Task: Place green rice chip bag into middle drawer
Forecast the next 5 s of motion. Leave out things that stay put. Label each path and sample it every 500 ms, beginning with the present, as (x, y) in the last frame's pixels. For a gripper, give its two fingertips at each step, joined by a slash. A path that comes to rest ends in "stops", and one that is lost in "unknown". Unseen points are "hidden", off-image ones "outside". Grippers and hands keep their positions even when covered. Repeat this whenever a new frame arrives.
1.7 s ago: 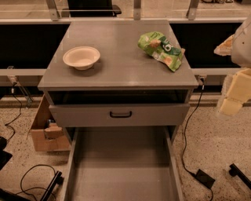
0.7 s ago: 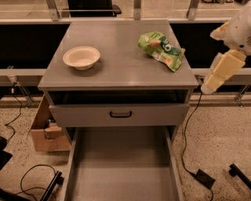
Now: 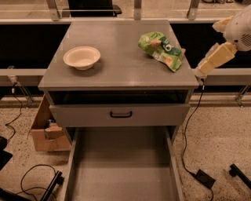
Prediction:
green rice chip bag: (161, 50) (161, 50) (161, 50) (161, 50) (161, 50) (160, 49) (158, 48) (157, 48) (157, 47) (167, 38) (180, 30)
robot gripper: (197, 75)/(199, 65) (192, 71)/(196, 62) (184, 65)/(189, 57) (174, 60)/(180, 51) (164, 54)/(170, 46) (158, 54)/(165, 44) (152, 53)/(159, 42) (152, 50)/(156, 45) (152, 49)/(156, 44) (162, 39)/(166, 34) (176, 32)/(180, 26)

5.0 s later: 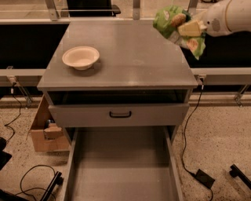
green rice chip bag: (180, 30) (190, 48) (192, 76) (191, 109) (190, 142) (180, 147) (161, 153) (141, 159) (127, 161) (122, 164) (122, 164)
robot gripper: (176, 32)/(180, 26) (186, 50)/(189, 43) (188, 78)/(192, 70) (187, 110)/(191, 103) (187, 143)/(190, 137) (176, 146)/(180, 140) (157, 152)/(160, 147) (137, 158)/(140, 153) (124, 160)/(127, 155) (118, 163)/(122, 158) (118, 163)/(122, 158)

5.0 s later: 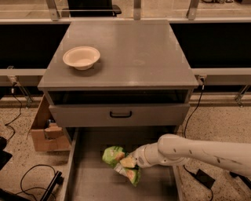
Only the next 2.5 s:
green rice chip bag: (122, 164) (122, 174) (122, 177) stops
robot gripper: (118, 163)/(122, 158) (115, 167)/(121, 160) (113, 171)/(119, 163) (117, 177)/(121, 167) (129, 183)/(132, 173) (141, 190)/(142, 179)

